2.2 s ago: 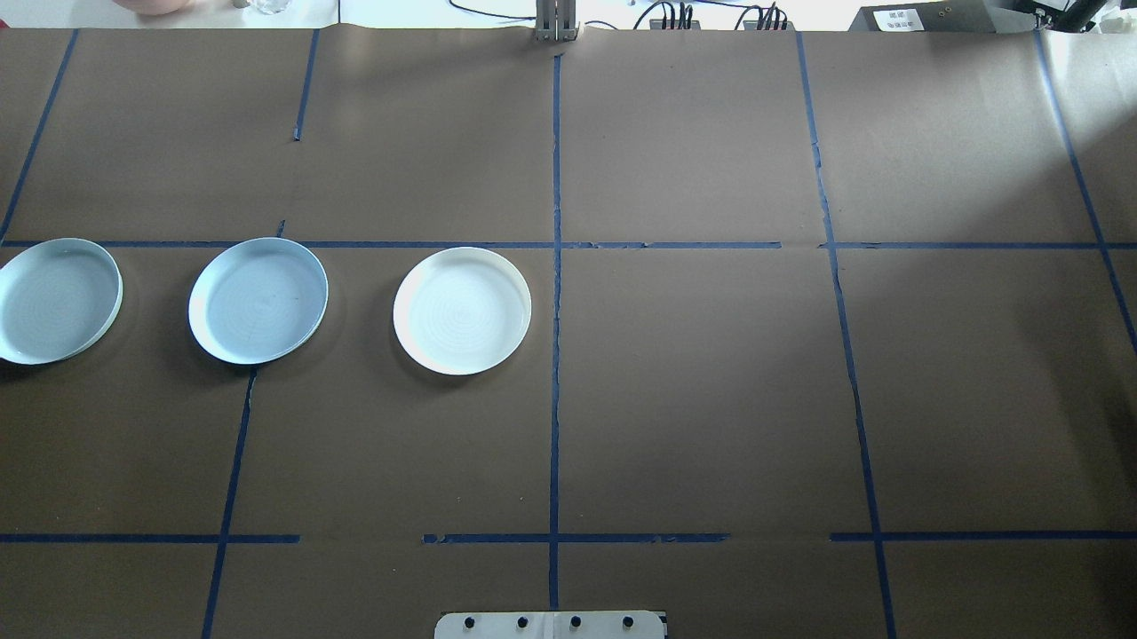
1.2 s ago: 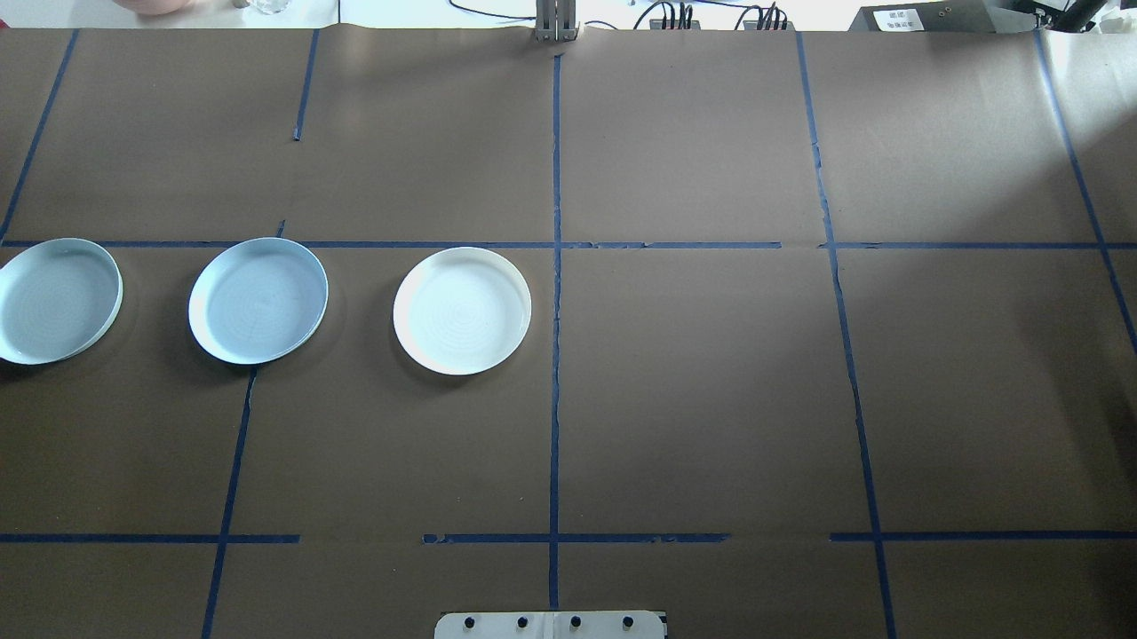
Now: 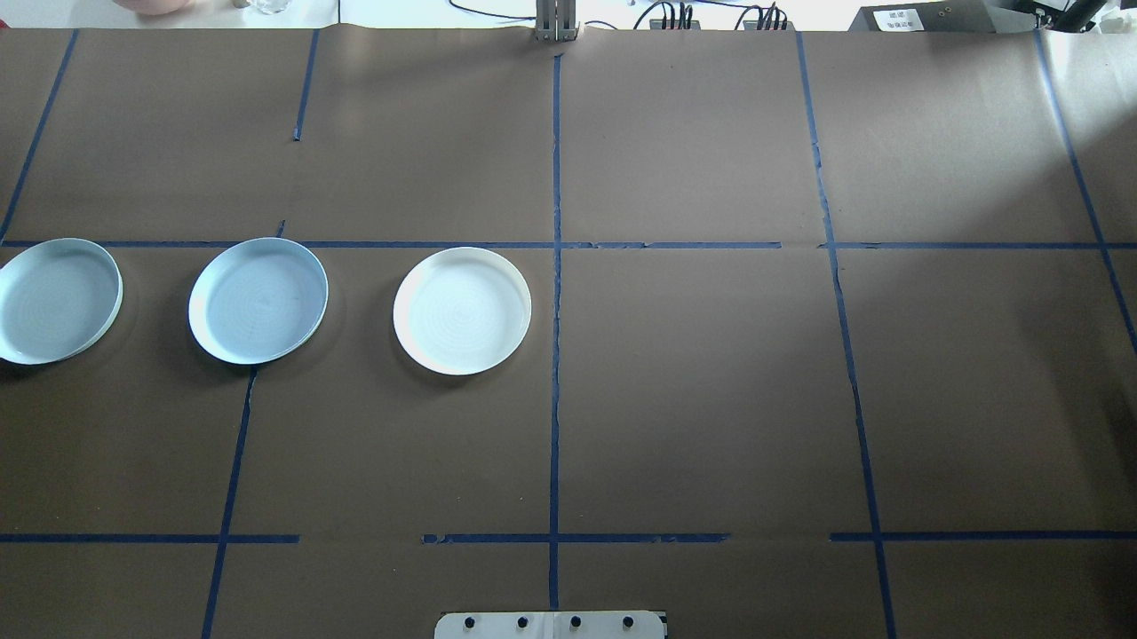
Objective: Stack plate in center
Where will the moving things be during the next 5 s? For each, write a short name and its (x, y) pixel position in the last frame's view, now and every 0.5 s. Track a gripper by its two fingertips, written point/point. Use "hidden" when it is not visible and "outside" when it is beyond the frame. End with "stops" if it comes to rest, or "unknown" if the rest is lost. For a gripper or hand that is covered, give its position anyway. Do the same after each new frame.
light blue plate: (55, 302) (55, 302) (55, 302) (55, 302) (55, 302) (55, 302) (58, 302) (46, 292) (32, 276) (98, 240) (176, 245)
gripper: outside outside outside outside (25, 291)/(0, 304) (28, 298)/(0, 309) (12, 296)/(0, 301) outside outside (42, 240)/(35, 244) (118, 246)/(111, 250)

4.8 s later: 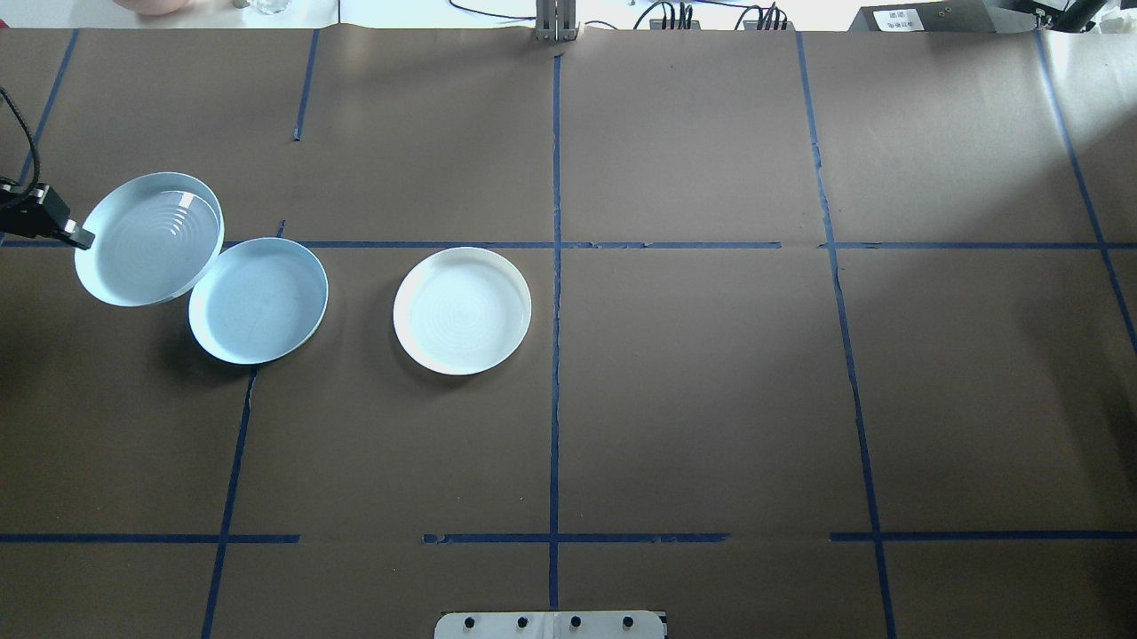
light blue plate: (149, 240) (212, 253) (246, 270) (254, 277) (251, 280) (252, 284) (254, 287) (257, 295) stops
gripper: (92, 240)/(85, 245) (154, 254)/(147, 258) (189, 269)/(182, 274) (197, 275)/(190, 279) (194, 278)/(187, 282) (196, 280)/(188, 284) (197, 280)/(188, 286) (210, 278)/(176, 286) (250, 254)/(204, 265) (329, 232)/(281, 246) (405, 261)/(356, 278)

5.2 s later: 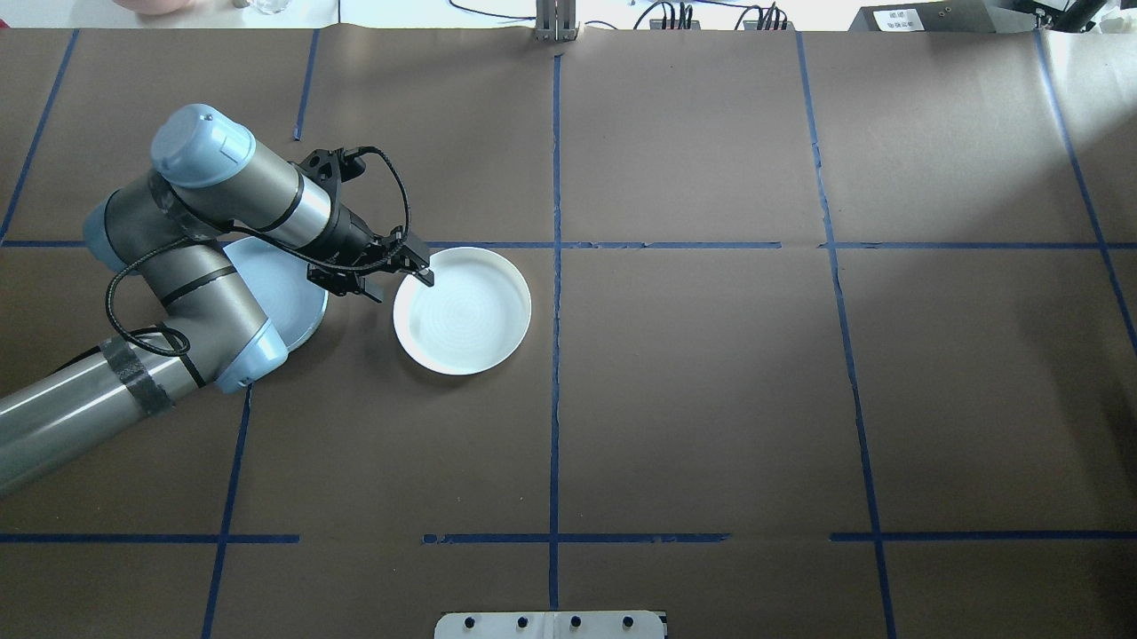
white plate: (462, 311) (462, 311) (472, 296) (451, 264) (365, 262) (260, 284) (216, 278) (223, 263) (235, 269) (247, 278) (250, 286)
gripper: (432, 280)/(382, 298) (433, 299)/(390, 315) (420, 303)/(406, 310) (390, 275)/(382, 279) (301, 269)/(294, 273) (195, 286)/(188, 290) (149, 282)/(142, 287) (157, 268)/(150, 273) (170, 273)/(163, 278) (181, 280)/(174, 286) (184, 284)/(175, 290)

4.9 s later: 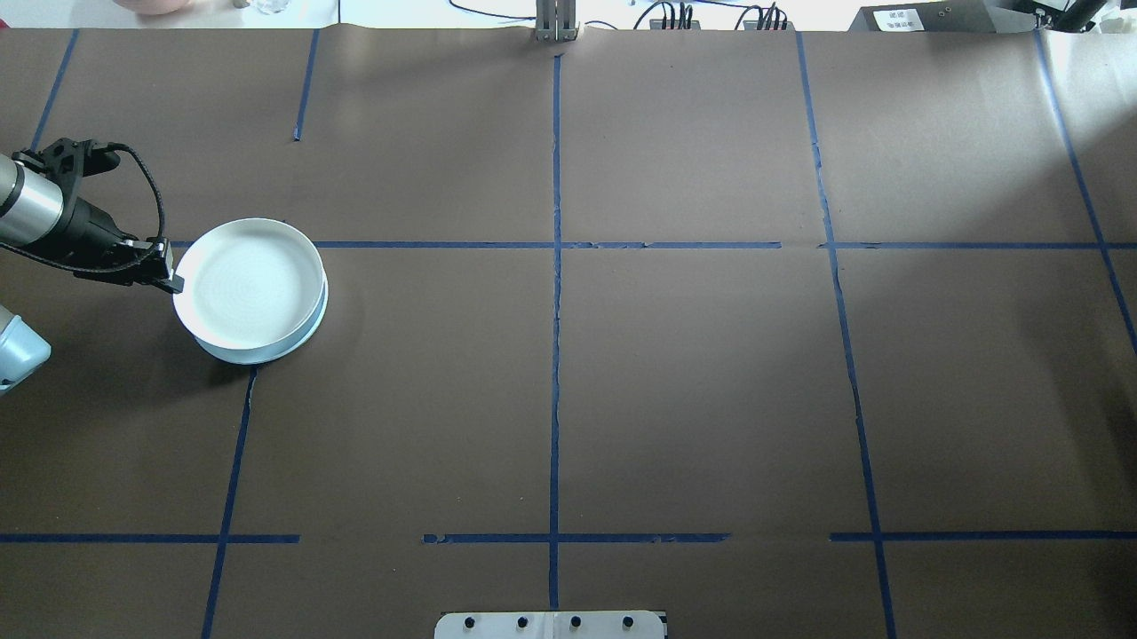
gripper: (183, 284)/(176, 289) (189, 284)/(171, 293) (189, 271)/(130, 283) (87, 242)/(23, 249) outside outside outside outside outside outside outside

